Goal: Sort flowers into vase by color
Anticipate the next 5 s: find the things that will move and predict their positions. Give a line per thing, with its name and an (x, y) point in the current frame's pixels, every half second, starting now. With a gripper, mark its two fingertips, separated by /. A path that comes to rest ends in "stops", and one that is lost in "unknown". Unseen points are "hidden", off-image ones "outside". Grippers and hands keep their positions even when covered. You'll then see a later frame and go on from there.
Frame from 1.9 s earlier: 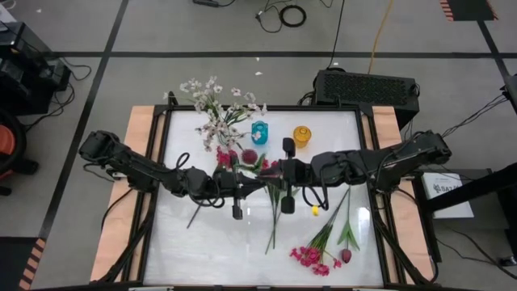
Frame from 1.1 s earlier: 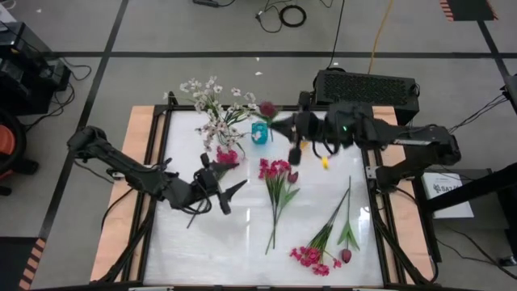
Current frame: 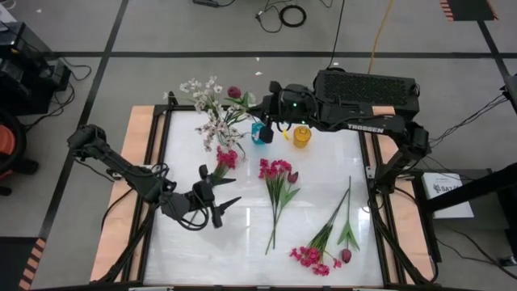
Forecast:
robot's left gripper: (236, 180)/(241, 197) (236, 180)/(241, 197) (236, 180)/(241, 197) (236, 180)/(241, 197) (236, 180)/(241, 197) (237, 185)/(241, 202) (235, 205)/(235, 223) (232, 210)/(234, 227) (248, 217)/(251, 232) (251, 217)/(255, 231) (250, 223)/(253, 238)
robot's right gripper: (246, 111)/(246, 111) (245, 108)/(245, 108) (244, 110)/(244, 109) (245, 107)/(246, 106) (245, 108)/(247, 104) (268, 112)/(271, 103) (305, 146)/(307, 138) (293, 197)/(296, 189) (285, 207)/(291, 201) (285, 197)/(290, 193) (285, 195)/(290, 192)

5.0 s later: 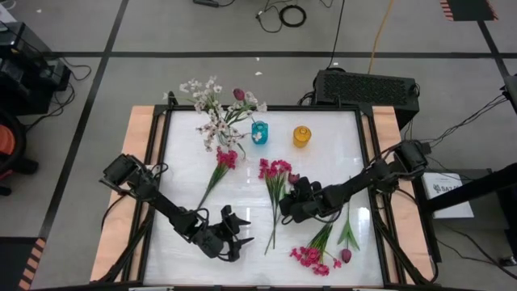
dark red tulip: (283, 207) (291, 202) (290, 195) (287, 177) (284, 175) (280, 176) (278, 176) (278, 175) (278, 174) (282, 174) (288, 178)
robot's left gripper: (250, 223)/(253, 238) (250, 223)/(253, 238) (250, 221)/(253, 236) (267, 201)/(271, 217) (276, 195)/(279, 212) (278, 197)/(279, 214) (284, 205)/(284, 218) (284, 204)/(285, 212) (284, 205)/(284, 205) (274, 199)/(274, 200) (267, 199)/(267, 200)
robot's right gripper: (285, 195)/(290, 192) (287, 191)/(288, 191) (284, 185)/(284, 185) (287, 165)/(287, 165) (281, 170)/(281, 170) (278, 172)/(278, 172) (278, 173)/(278, 173) (278, 173)/(278, 173) (277, 175)/(278, 174) (282, 182)/(284, 173) (283, 186)/(285, 174)

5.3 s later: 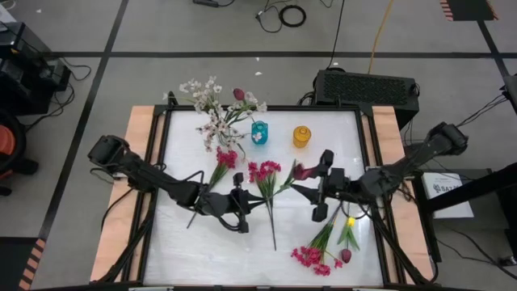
dark red tulip: (290, 179) (285, 199) (281, 214) (279, 212) (279, 212) (279, 212) (281, 202) (279, 161) (273, 120) (266, 116) (267, 109)
robot's left gripper: (266, 200)/(266, 201) (257, 201)/(257, 202) (256, 202)/(256, 203) (258, 201)/(258, 202) (258, 202)/(258, 203) (258, 202)/(258, 203) (256, 196)/(256, 201) (237, 184)/(239, 201) (232, 190)/(233, 207) stops
robot's right gripper: (290, 185)/(292, 173) (289, 191)/(292, 179) (280, 207)/(280, 194) (274, 217)/(272, 200) (265, 218)/(263, 203) (265, 213)/(264, 209) (266, 205)/(266, 204) (265, 160)/(265, 159) (264, 122)/(264, 122) (258, 116)/(258, 116) (257, 116)/(257, 116)

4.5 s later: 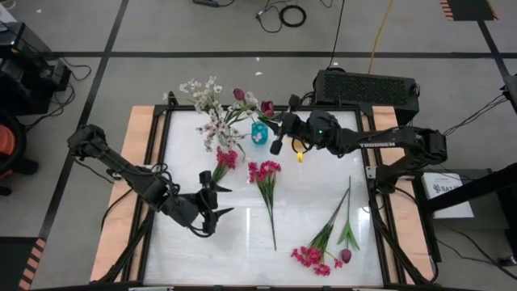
dark red tulip: (266, 116) (267, 109) (269, 102) (271, 97) (274, 93) (271, 94) (266, 97) stops
robot's right gripper: (258, 116)/(258, 116) (257, 116)/(257, 116) (261, 107)/(261, 107) (267, 96)/(268, 96) (268, 99)/(268, 98) (266, 101)/(266, 101) (258, 105)/(259, 105) (258, 107)/(260, 105) (258, 107)/(265, 101) (269, 108)/(279, 99) (300, 149)/(307, 138)

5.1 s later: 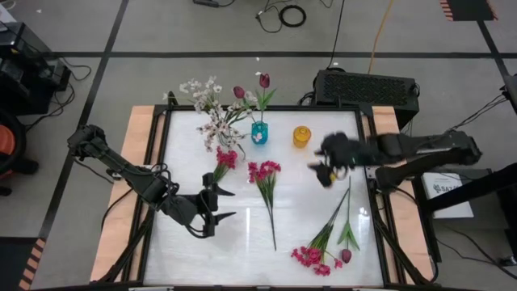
dark red tulip: (348, 230) (348, 230) (348, 230) (348, 230) (348, 230) (348, 230) (347, 234) (343, 242) (304, 231) (275, 168) (267, 144)
robot's left gripper: (235, 195)/(236, 212) (236, 196)/(236, 214) (237, 196)/(237, 214) (237, 196)/(237, 214) (237, 196)/(237, 214) (237, 196)/(237, 214) (237, 197)/(237, 214) (237, 197)/(237, 214) (241, 197)/(241, 215) (254, 191)/(257, 209) (247, 189)/(251, 207)
robot's right gripper: (307, 164)/(313, 153) (340, 218)/(339, 206) (344, 232)/(341, 220) (350, 230)/(343, 220) (354, 232)/(346, 223) (352, 230)/(347, 226) (350, 230)/(350, 230) (346, 242)/(346, 242) (308, 226)/(308, 226) (279, 165)/(279, 165) (266, 139)/(266, 139)

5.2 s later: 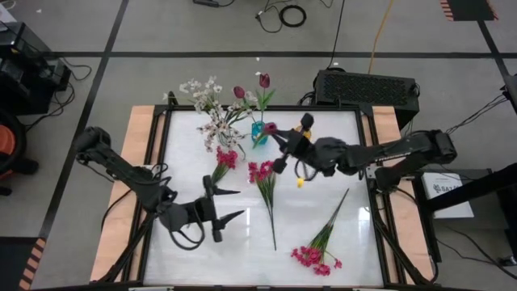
dark red tulip: (263, 135) (275, 129) (272, 124) (269, 124) (267, 124) (267, 123) (265, 123) (264, 124) (271, 129) (278, 134) (279, 134)
robot's right gripper: (267, 130)/(267, 130) (273, 125)/(273, 125) (271, 120)/(271, 120) (271, 119)/(271, 119) (267, 123)/(267, 123) (266, 120)/(266, 120) (265, 121)/(265, 121) (265, 123)/(265, 123) (264, 127)/(266, 124) (277, 140)/(286, 128) (285, 146)/(292, 133)

